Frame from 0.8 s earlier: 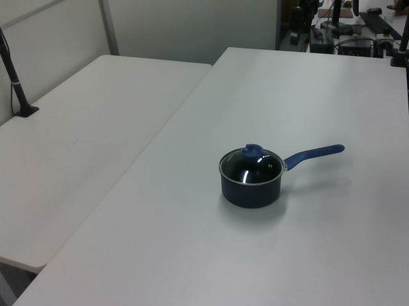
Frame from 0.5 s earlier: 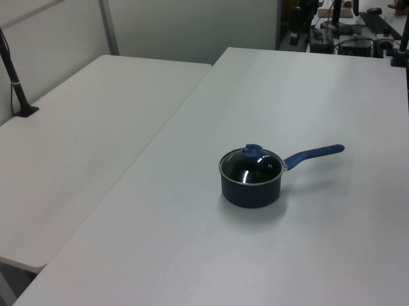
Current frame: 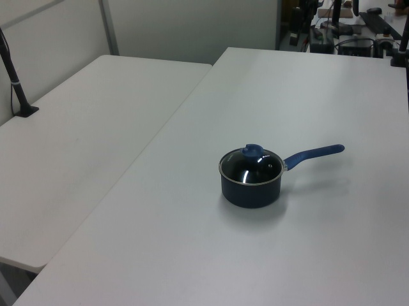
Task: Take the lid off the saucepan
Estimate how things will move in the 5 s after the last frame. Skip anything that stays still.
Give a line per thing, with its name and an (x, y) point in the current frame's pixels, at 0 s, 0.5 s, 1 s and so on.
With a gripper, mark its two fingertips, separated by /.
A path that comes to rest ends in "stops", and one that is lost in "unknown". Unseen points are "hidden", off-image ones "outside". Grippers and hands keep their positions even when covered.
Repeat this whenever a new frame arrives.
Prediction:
glass lid with blue knob: (251, 165) (251, 165) (251, 165) (251, 165) (250, 165) (248, 165) (249, 157) (270, 119) (297, 103) (304, 115) (304, 131)
gripper: (301, 34)/(289, 46) (296, 41)/(291, 54) (283, 73)/(279, 88) (268, 124)/(252, 140) (252, 148)/(228, 160) (246, 155)/(227, 165) (241, 153)/(228, 160) (264, 110)/(255, 119) (292, 94)/(290, 101) (296, 120)/(294, 128) (300, 121)/(295, 132)

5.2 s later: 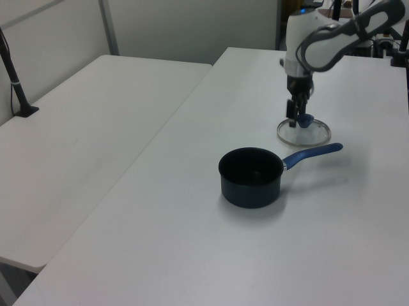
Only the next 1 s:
gripper: (298, 116)/(289, 128) (309, 53)/(292, 62) (323, 31)/(309, 41)

